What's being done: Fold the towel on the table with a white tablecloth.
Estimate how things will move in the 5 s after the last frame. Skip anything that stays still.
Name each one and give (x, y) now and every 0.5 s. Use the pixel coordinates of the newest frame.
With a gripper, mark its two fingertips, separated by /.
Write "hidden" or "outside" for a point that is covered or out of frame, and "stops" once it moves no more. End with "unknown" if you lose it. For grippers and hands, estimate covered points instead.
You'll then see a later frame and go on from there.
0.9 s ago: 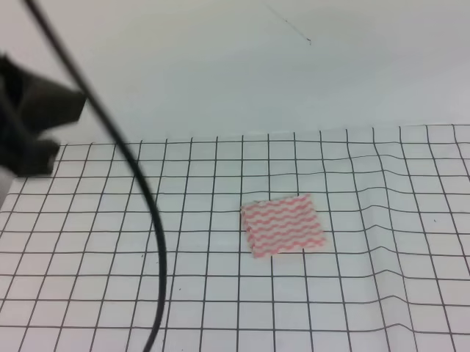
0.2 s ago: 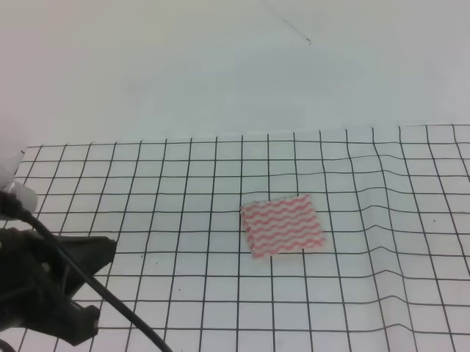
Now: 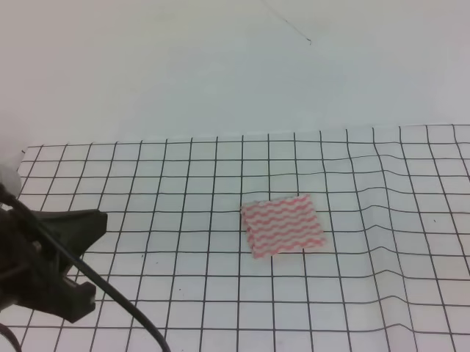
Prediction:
black robot gripper: (104, 221)/(93, 296) (88, 242)/(76, 310) (48, 277)/(37, 331) (10, 309)/(0, 351) outside outside outside outside outside outside outside

